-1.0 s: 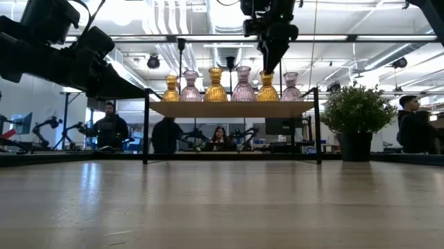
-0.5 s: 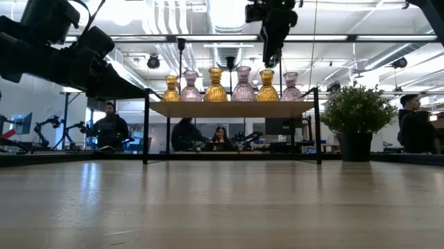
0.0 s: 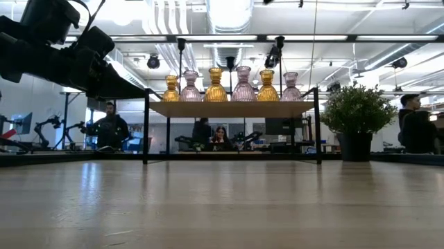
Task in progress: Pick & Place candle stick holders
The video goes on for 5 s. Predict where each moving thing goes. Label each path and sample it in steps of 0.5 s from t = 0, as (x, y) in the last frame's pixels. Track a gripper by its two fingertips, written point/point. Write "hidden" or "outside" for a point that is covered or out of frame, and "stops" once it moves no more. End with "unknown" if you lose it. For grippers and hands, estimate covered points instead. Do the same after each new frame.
robot's left gripper: (146, 95)/(146, 95) (146, 95)/(146, 95) (146, 95)/(146, 95) (146, 95)/(146, 95) (146, 95)/(146, 95) (146, 95)/(146, 95) (146, 95)/(145, 95) (128, 70)/(128, 70) (104, 58)/(103, 57) (107, 64)/(106, 64) (107, 64)/(106, 64)
robot's right gripper: (264, 2)/(265, 6) outside outside (332, 22)/(332, 22) (354, 67)/(354, 67) (355, 63)/(355, 63) (354, 70)/(354, 70) stops

